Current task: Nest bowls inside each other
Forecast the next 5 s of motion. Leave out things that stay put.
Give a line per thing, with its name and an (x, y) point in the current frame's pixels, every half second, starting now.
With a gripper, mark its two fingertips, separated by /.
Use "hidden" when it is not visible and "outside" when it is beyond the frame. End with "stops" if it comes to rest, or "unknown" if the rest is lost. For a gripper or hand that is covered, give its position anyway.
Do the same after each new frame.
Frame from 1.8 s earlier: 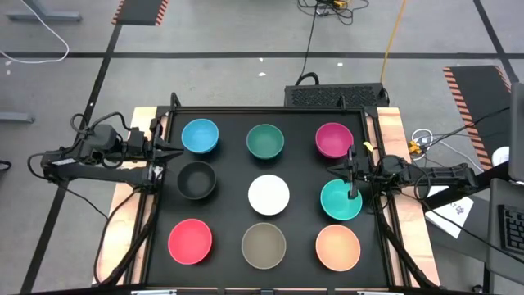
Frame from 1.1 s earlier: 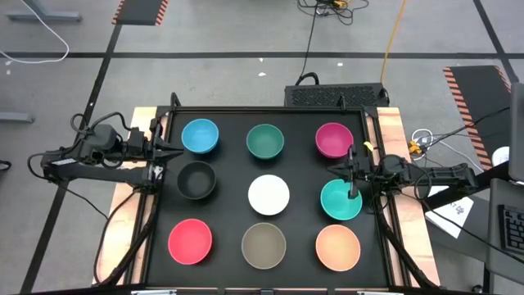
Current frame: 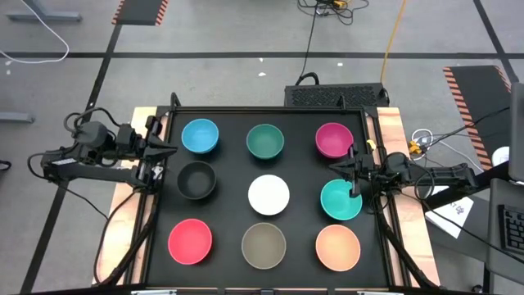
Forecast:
left gripper: (178, 149)/(178, 147) (178, 149)/(178, 147) (180, 151)/(180, 149) (181, 150)/(181, 148) (182, 148)/(182, 147) (200, 161)/(200, 159) (204, 170)/(205, 169) stops
right gripper: (328, 167)/(328, 166) (333, 162)/(333, 161) (334, 161)/(334, 160) (334, 161)/(334, 160) (334, 157)/(334, 154) (336, 141)/(341, 134) (332, 138)/(339, 129) (340, 143)/(346, 125) (335, 145)/(337, 125) (332, 145)/(329, 125) (331, 146)/(325, 127)

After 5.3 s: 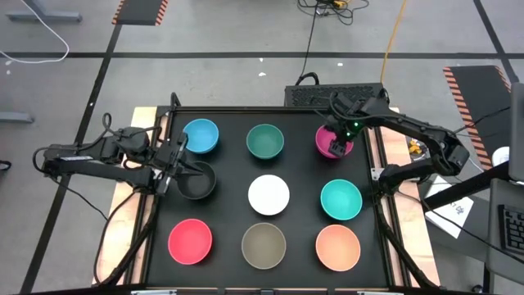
magenta bowl: (334, 140) (334, 140) (334, 140) (335, 140) (334, 137) (333, 134) (327, 132) (316, 138) (304, 156) (291, 169) (279, 174)
right gripper: (332, 147)/(324, 128) (329, 148)/(321, 132) (326, 148)/(320, 137) (325, 147)/(321, 142) (325, 145)/(322, 143) (326, 143)/(324, 141) (325, 144)/(323, 141) (320, 154)/(318, 149) (313, 171)/(311, 167) (302, 184)/(300, 180) (290, 189)/(289, 185)

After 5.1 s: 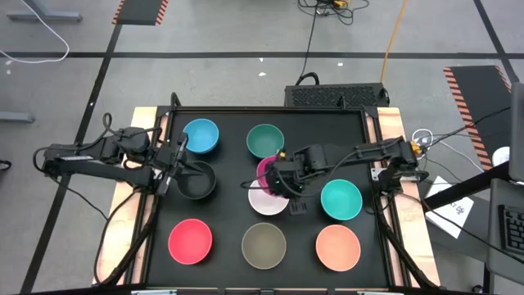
magenta bowl: (277, 175) (273, 182) (271, 184) (270, 191) (270, 190) stops
right gripper: (288, 190)/(287, 186) (284, 197)/(282, 193) (282, 199)/(280, 195) (280, 204)/(278, 200) stops

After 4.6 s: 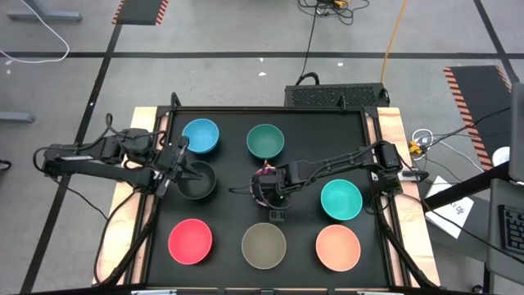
left gripper: (201, 179)/(202, 177) (201, 179)/(202, 177) (201, 179)/(202, 177) (201, 179)/(202, 177) (201, 179)/(202, 177) (201, 179)/(202, 177) (201, 179)/(202, 177) (201, 179)/(201, 177) (206, 160)/(206, 157) (200, 150)/(205, 145) (194, 141)/(203, 133)
right gripper: (277, 203)/(275, 197) (277, 203)/(275, 197) (274, 204)/(272, 195) (273, 205)/(270, 193) (273, 204)/(269, 190) (273, 205)/(269, 190) (271, 204)/(267, 189) (268, 199)/(264, 182) (268, 179)/(268, 165) (271, 175)/(271, 161) (275, 171)/(275, 158)

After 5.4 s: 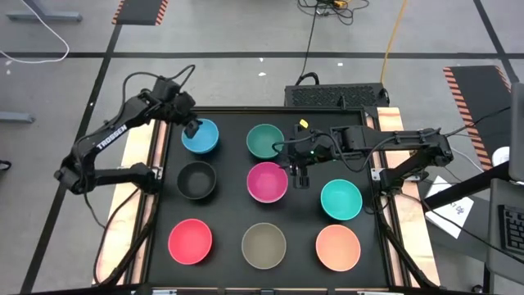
blue bowl: (200, 136) (200, 136) (200, 136) (200, 136) (200, 135) (201, 135) (209, 135) (217, 135) (227, 149) (239, 173) (251, 198)
left gripper: (189, 134)/(201, 123) (189, 137)/(203, 126) (190, 141)/(204, 129) (190, 143)/(204, 132) (192, 143)/(202, 134) (194, 143)/(201, 136) (199, 143)/(205, 138) (205, 143)/(209, 139) (213, 156)/(216, 154) (223, 179)/(226, 177) (232, 202)/(236, 201)
right gripper: (278, 168)/(278, 156) (277, 168)/(277, 156) (277, 169)/(277, 156) (276, 169)/(276, 156) (276, 168)/(276, 155) (275, 167)/(275, 154) (276, 164)/(276, 151) (276, 161)/(276, 149) (277, 155)/(277, 143) (277, 147)/(278, 135) (278, 139)/(279, 128)

